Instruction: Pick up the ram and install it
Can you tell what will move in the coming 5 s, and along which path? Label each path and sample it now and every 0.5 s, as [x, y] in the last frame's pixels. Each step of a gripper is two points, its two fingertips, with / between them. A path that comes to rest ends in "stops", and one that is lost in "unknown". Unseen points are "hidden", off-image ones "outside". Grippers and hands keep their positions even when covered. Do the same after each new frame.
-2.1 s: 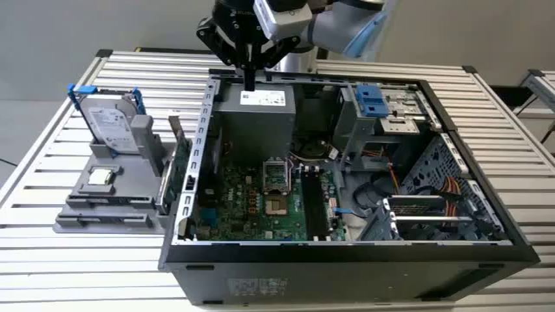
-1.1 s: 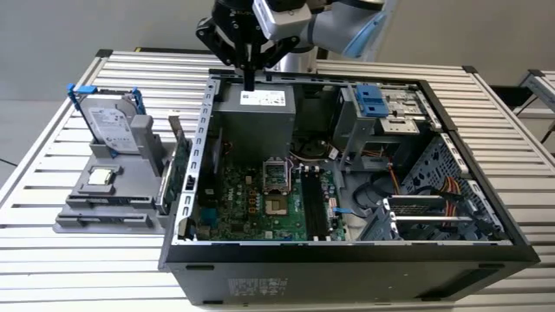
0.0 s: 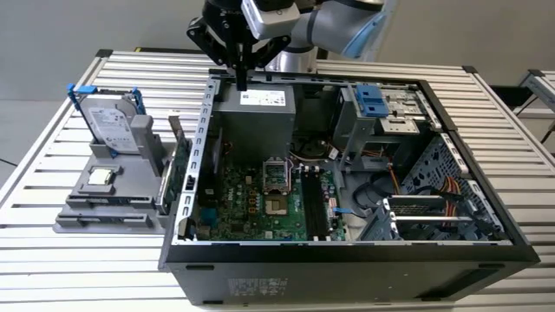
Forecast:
gripper: [244, 87]/[244, 87] [240, 87]/[240, 87] [237, 87]/[237, 87] [234, 87]/[234, 87] [230, 87]/[230, 87] [226, 87]/[226, 87] [222, 87]/[222, 87] [218, 87]/[218, 87] [214, 86]/[214, 86] [211, 86]/[211, 86] [208, 86]/[208, 86]

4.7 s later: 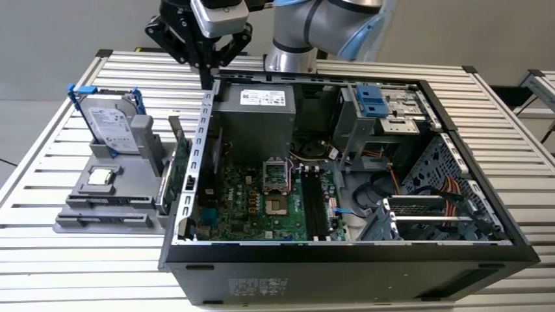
gripper: [209, 86]/[209, 86] [206, 86]/[206, 86] [202, 86]/[202, 86] [198, 86]/[198, 86] [194, 86]/[194, 86] [192, 86]/[192, 86] [191, 86]/[191, 86] [187, 86]/[187, 86] stops

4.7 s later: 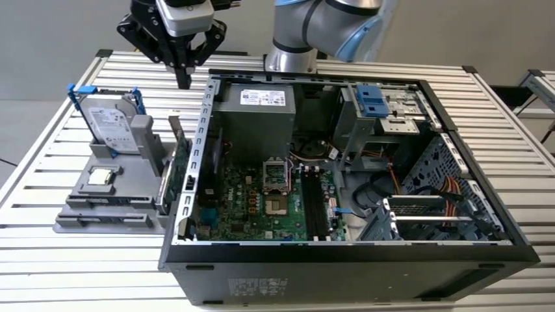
gripper: [187, 86]/[187, 86] [184, 86]/[184, 86] [181, 85]/[181, 85] [178, 85]/[178, 85] [175, 85]/[175, 85] [171, 85]/[171, 85] [169, 85]/[169, 85] [166, 85]/[166, 85] [164, 85]/[164, 85] [161, 85]/[161, 85] [157, 85]/[157, 85]

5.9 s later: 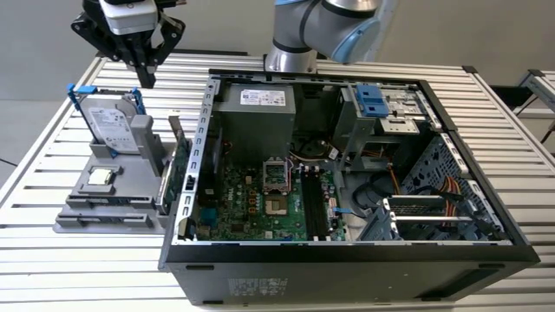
gripper: [150, 85]/[150, 85] [148, 85]/[148, 85] [146, 84]/[146, 84] [144, 84]/[144, 84] [141, 84]/[141, 84] [138, 84]/[138, 84] [135, 84]/[135, 84] [132, 84]/[132, 84] [128, 84]/[128, 84] [123, 84]/[123, 84] [119, 84]/[119, 84]

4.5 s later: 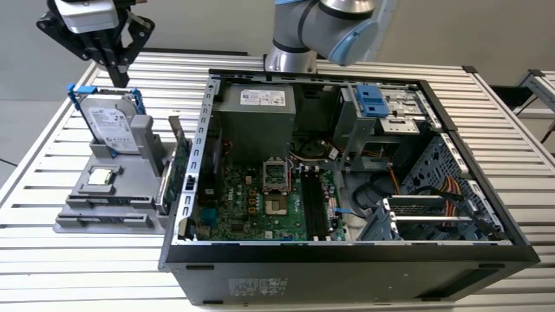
gripper: [123, 84]/[123, 84] [119, 84]/[119, 84] [115, 84]/[115, 84] [112, 84]/[112, 84] [109, 83]/[109, 83] [106, 83]/[106, 83] [103, 83]/[103, 83] [100, 83]/[100, 83] stops

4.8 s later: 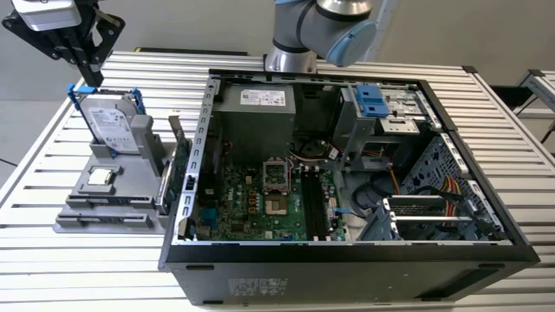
gripper: [97, 83]/[97, 83] [96, 84]/[96, 84] [95, 85]/[95, 85] [93, 87]/[93, 87] [91, 88]/[91, 88] [89, 89]/[89, 89] [87, 91]/[87, 91] [85, 92]/[85, 92] [84, 93]/[84, 93] [82, 95]/[82, 95] [80, 97]/[80, 97]

